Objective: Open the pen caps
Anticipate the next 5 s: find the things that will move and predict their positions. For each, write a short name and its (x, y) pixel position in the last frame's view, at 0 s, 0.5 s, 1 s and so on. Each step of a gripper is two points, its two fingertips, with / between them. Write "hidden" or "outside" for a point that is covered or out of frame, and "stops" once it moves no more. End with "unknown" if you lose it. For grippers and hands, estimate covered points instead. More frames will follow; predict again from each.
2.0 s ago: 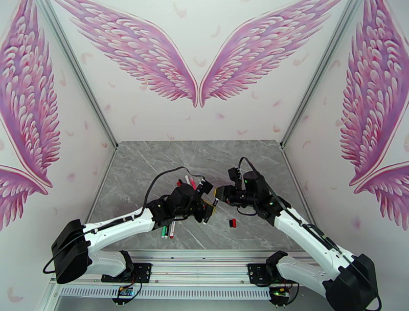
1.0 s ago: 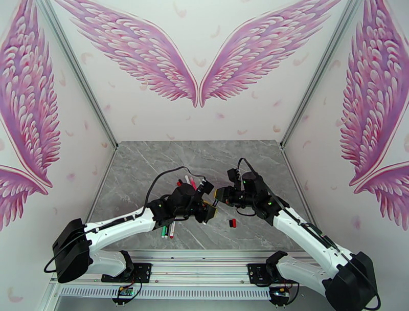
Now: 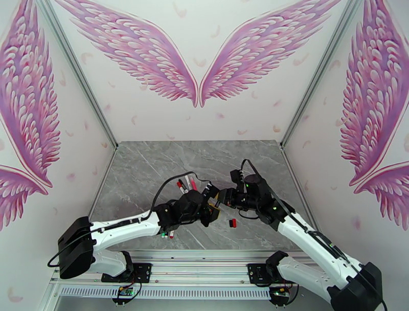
black pen with white ends: (213, 211) (214, 211) (215, 211) (212, 214) (206, 215) (204, 215) (205, 217) (206, 217) (206, 219) (206, 219) (203, 219)
white pen cap: (220, 200) (221, 200) (221, 200) hidden hidden hidden hidden hidden hidden hidden (238, 224)
left gripper: (219, 211)/(214, 207) (219, 211)/(214, 208) (219, 212)/(215, 208) (216, 216)/(212, 212) (210, 216)/(205, 213) (208, 215)/(203, 212) (209, 216)/(204, 214) (210, 217)/(205, 214) (211, 218)/(206, 216) (210, 219)/(205, 216) (207, 219)/(202, 217)
right gripper: (217, 196)/(220, 200) (218, 196)/(222, 199) (219, 195)/(223, 199) (224, 192)/(227, 196) (232, 205)/(235, 208) (236, 219)/(239, 221) (236, 222)/(240, 223) (236, 223)/(240, 223) (235, 223)/(241, 223) (234, 222)/(241, 223) (233, 221)/(241, 222)

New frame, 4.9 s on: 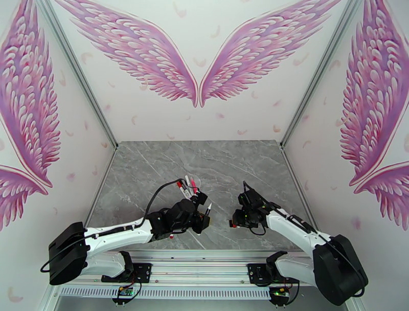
black pen with white ends: (205, 219) (194, 220) hidden hidden hidden (174, 226) stops
left gripper: (210, 219)/(204, 216) (197, 221)/(192, 219) (184, 227)/(180, 226) (182, 227)/(177, 226) (179, 226)/(175, 225) (177, 226)/(173, 225) (179, 223)/(171, 221) (179, 222)/(171, 220) (180, 216)/(172, 215) (181, 200)/(173, 201) (186, 192)/(177, 195)
right gripper: (233, 221)/(242, 223) (230, 218)/(237, 221) (219, 216)/(224, 220) stops

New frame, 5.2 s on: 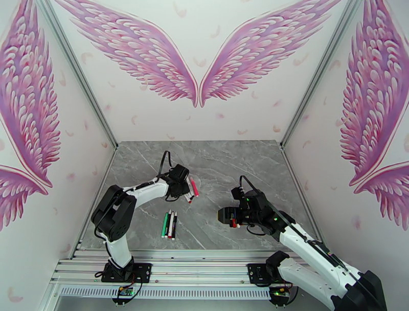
white marker with red end: (185, 194) (184, 194) (180, 193) (178, 193) (180, 196) (192, 204) (203, 213) (213, 220) stops
left gripper: (188, 191)/(179, 194) (185, 191)/(181, 193) (181, 191)/(177, 193) (180, 191)/(176, 193) (183, 194)/(178, 195) (195, 202)/(190, 202) (207, 211)/(202, 209) (217, 218)/(212, 215) stops
right gripper: (218, 214)/(223, 219) (218, 214)/(223, 219) (218, 214)/(223, 219) (217, 213)/(223, 218) (216, 209)/(222, 215) (214, 207)/(221, 212) (213, 205)/(220, 210) stops

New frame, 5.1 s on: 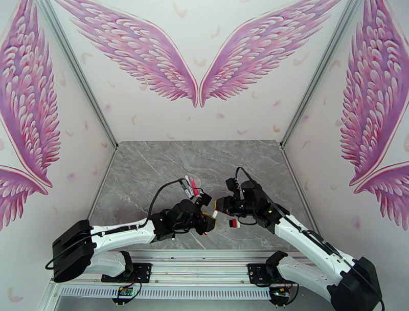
white marker with red end: (212, 220) (211, 220) (213, 219) (215, 219) (214, 218) (210, 218) (207, 218) (202, 214) (197, 213) (193, 215) (191, 216)
left gripper: (215, 220)/(210, 217) (215, 220)/(210, 217) (217, 220)/(212, 217) (219, 220)/(214, 216) (218, 219)/(213, 216) (214, 219)/(209, 216) (210, 219)/(205, 216) (207, 214)/(201, 211) (201, 213)/(196, 210) (196, 215)/(191, 212) (195, 216)/(190, 213)
right gripper: (215, 205)/(219, 209) (214, 204)/(218, 208) (216, 204)/(220, 207) (218, 203)/(222, 207) (221, 199)/(224, 203) (223, 194)/(227, 198) (226, 189)/(229, 193) (227, 208)/(231, 211) (229, 224)/(232, 226) (227, 231)/(231, 232) (225, 234)/(230, 235)

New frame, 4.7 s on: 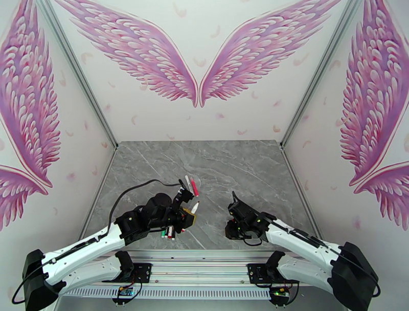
white marker with red end: (191, 216) (191, 216) (191, 216) (191, 216) (188, 217) (186, 217) (185, 219) (185, 221) (183, 224) stops
left gripper: (195, 216)/(190, 213) (195, 216)/(190, 213) (195, 216)/(190, 213) (194, 216)/(189, 213) (192, 217)/(187, 214) (190, 217)/(184, 215) (188, 219)/(182, 217) (188, 221)/(183, 220) (185, 224)/(180, 223) stops
right gripper: (226, 233)/(230, 234) (225, 235)/(229, 236) (224, 236)/(229, 237) (222, 235)/(229, 237) (218, 231)/(225, 234) (214, 227)/(220, 231) (210, 224)/(216, 229) stops

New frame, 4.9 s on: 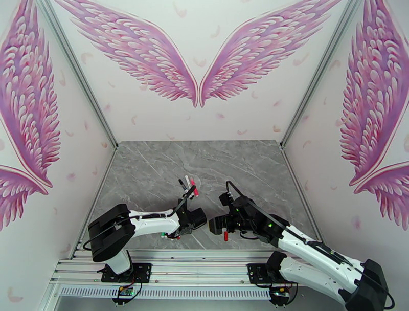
left gripper: (185, 225)/(178, 223) (185, 222)/(178, 220) (184, 219)/(177, 218) (184, 219)/(178, 219) (183, 222)/(177, 222) (182, 223)/(177, 223) (181, 224)/(177, 224) (182, 219)/(177, 219) (186, 207)/(180, 207) (190, 197)/(182, 199) (191, 193)/(183, 195)

